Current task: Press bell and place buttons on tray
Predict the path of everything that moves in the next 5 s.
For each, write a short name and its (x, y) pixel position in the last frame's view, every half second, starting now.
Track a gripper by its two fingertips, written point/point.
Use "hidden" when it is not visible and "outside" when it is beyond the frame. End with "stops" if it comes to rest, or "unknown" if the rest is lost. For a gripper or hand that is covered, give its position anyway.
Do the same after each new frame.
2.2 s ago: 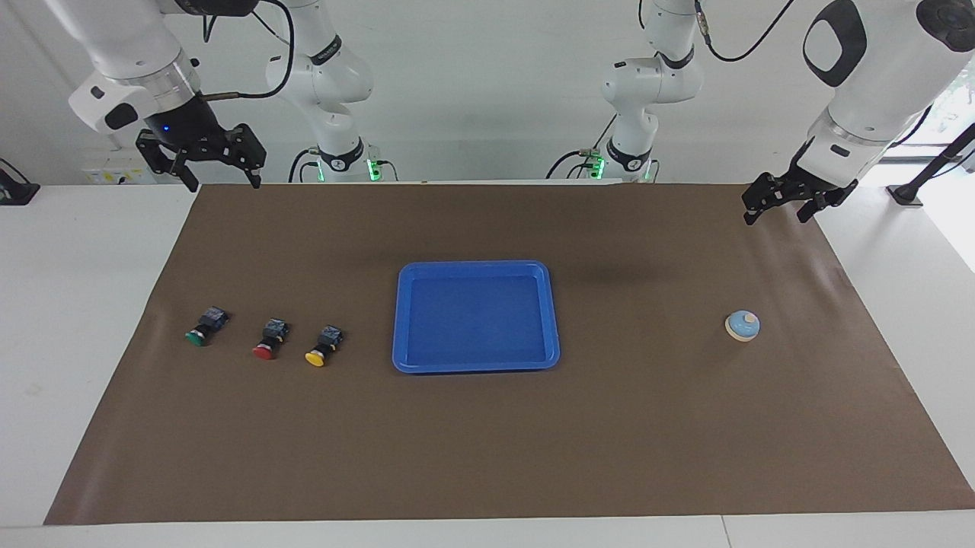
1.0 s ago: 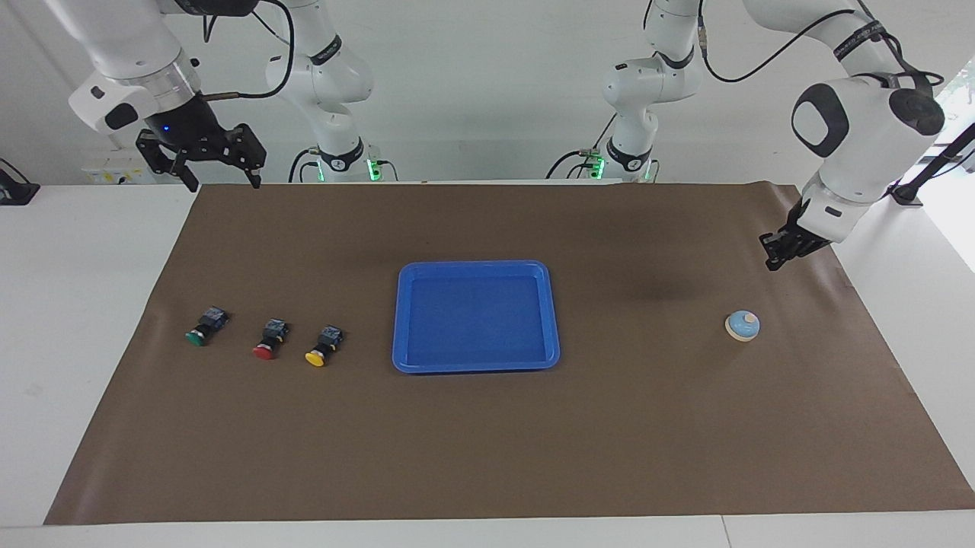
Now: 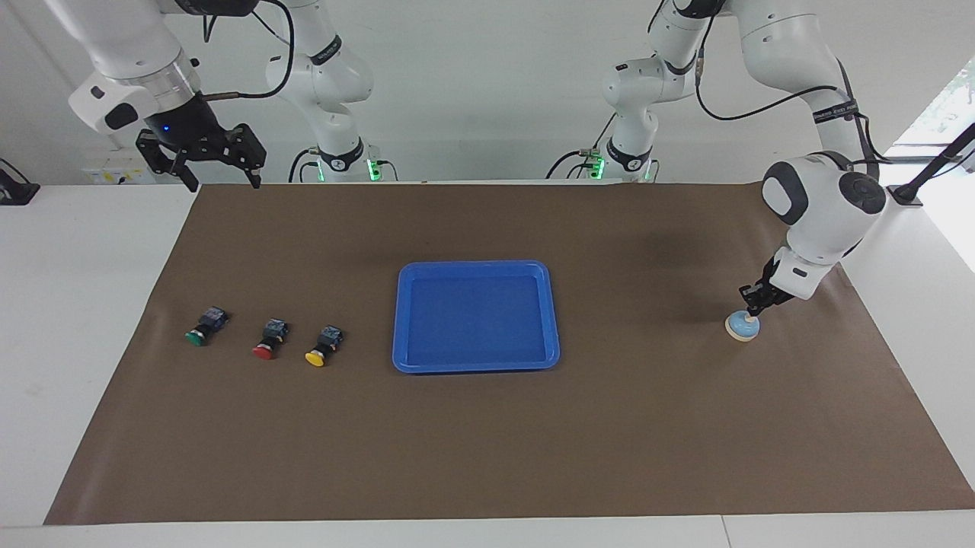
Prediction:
yellow push button: (323, 347) (323, 347) (323, 347) (323, 347) (323, 347) (323, 347) (323, 347) (323, 347) (323, 347) (323, 346) (363, 335)
robot's left gripper: (756, 314)/(757, 314) (755, 291)/(779, 287) (746, 216)/(791, 212) (735, 216)/(781, 214) (728, 217)/(775, 216) (726, 217)/(772, 215) (724, 217)/(770, 216) (725, 219)/(771, 217) (730, 215)/(777, 213) stops
robot's right gripper: (196, 186)/(254, 183) (196, 186)/(254, 183) (196, 186)/(254, 183) (195, 186)/(254, 183) (190, 184)/(248, 181) (202, 197)/(258, 195) (260, 266)/(308, 263) (295, 323)/(339, 321) (303, 346)/(345, 344) (316, 348)/(334, 348) (347, 335)/(367, 333)

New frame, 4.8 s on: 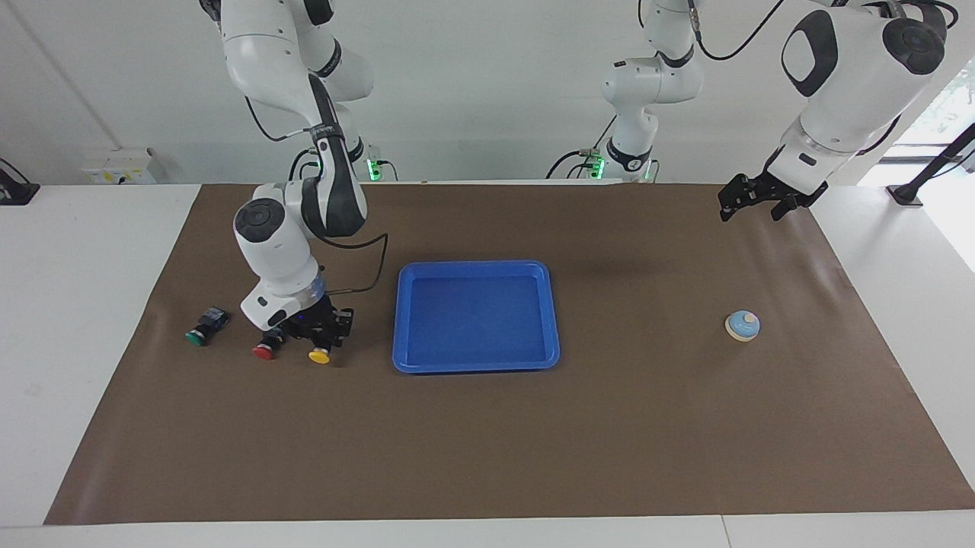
yellow push button: (323, 346) (404, 324) (443, 323) (436, 330) stops
red push button: (271, 339) (271, 339) (271, 339) (271, 339) (271, 339) (271, 339) (271, 339) (271, 339) (272, 339) (308, 335) (431, 316)
robot's right gripper: (319, 345)/(337, 344) (401, 324)/(420, 322) (433, 329)/(450, 328) (429, 333)/(447, 333) (405, 323)/(446, 325) (295, 326)/(341, 330) (239, 333)/(282, 337) (253, 331)/(291, 335) (267, 333)/(284, 335) (319, 325)/(339, 325) (445, 304)/(464, 306)

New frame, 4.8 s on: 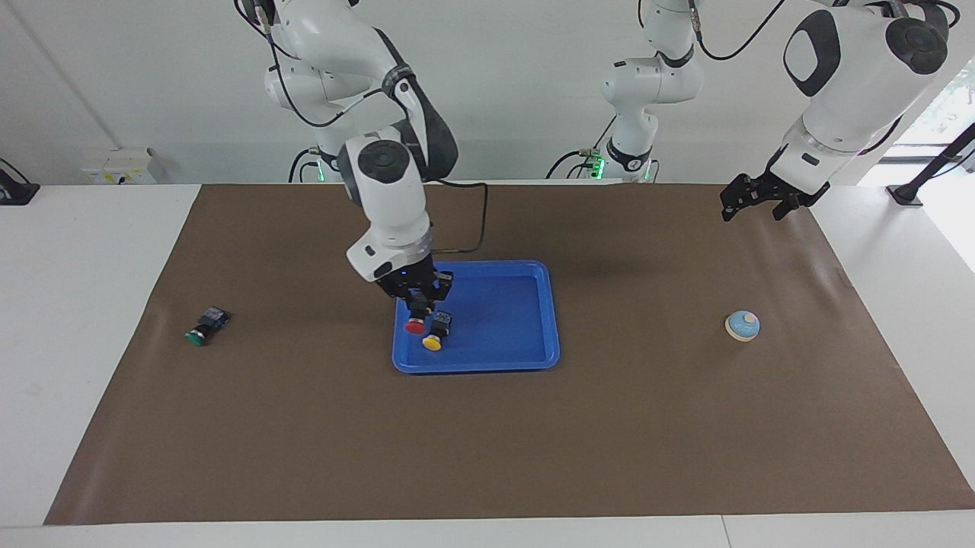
red push button: (417, 314) (457, 321) (478, 328) stops
green push button: (206, 326) (206, 326) (206, 326) (206, 326) (206, 326) (206, 326) (206, 326) (207, 326) (221, 325) (334, 314) (427, 312)
robot's right gripper: (412, 307)/(431, 309) (468, 318)/(486, 320) (474, 324)/(492, 327) (433, 311)/(474, 320) (272, 315)/(320, 319) (174, 321)/(220, 324) (184, 322)/(224, 328) (199, 328)/(218, 331) (205, 325)/(226, 326) (326, 314)/(348, 315) (474, 294)/(495, 296)

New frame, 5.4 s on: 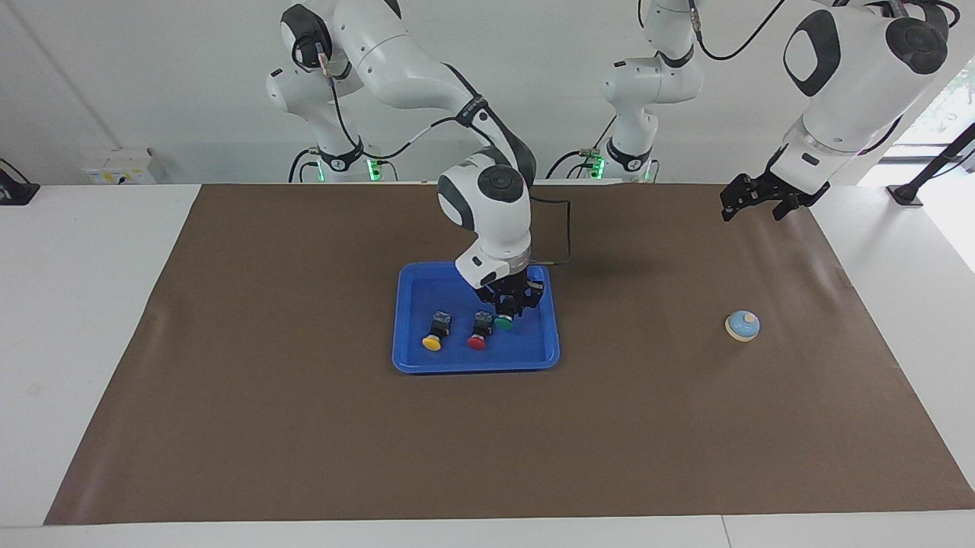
red push button: (480, 330) (480, 330) (470, 335) (456, 341) stops
robot's left gripper: (732, 215)/(779, 213) (732, 215)/(779, 213) (732, 215)/(779, 213) (732, 215)/(779, 213) (732, 215)/(779, 213) (733, 215)/(780, 212) (745, 218)/(770, 216) (784, 258)/(784, 258) (763, 306)/(764, 305) (761, 308)/(761, 308) (757, 315)/(757, 315)
robot's right gripper: (500, 312)/(520, 314) (510, 317)/(530, 318) (492, 316)/(531, 322) (387, 323)/(432, 328) (274, 297)/(325, 292) (219, 221)/(275, 217) (208, 195)/(265, 191) stops

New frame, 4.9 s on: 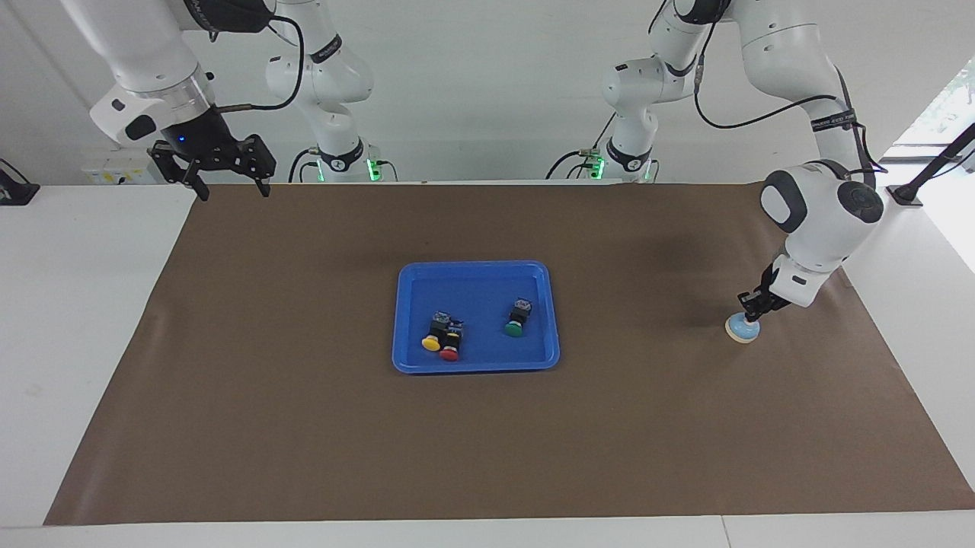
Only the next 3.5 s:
robot's left gripper: (757, 316)/(757, 316) (750, 291)/(777, 287) (736, 221)/(780, 218) (731, 230)/(777, 228) (736, 232)/(782, 230) (737, 232)/(784, 230) (744, 228)/(792, 226) (745, 224)/(793, 222)

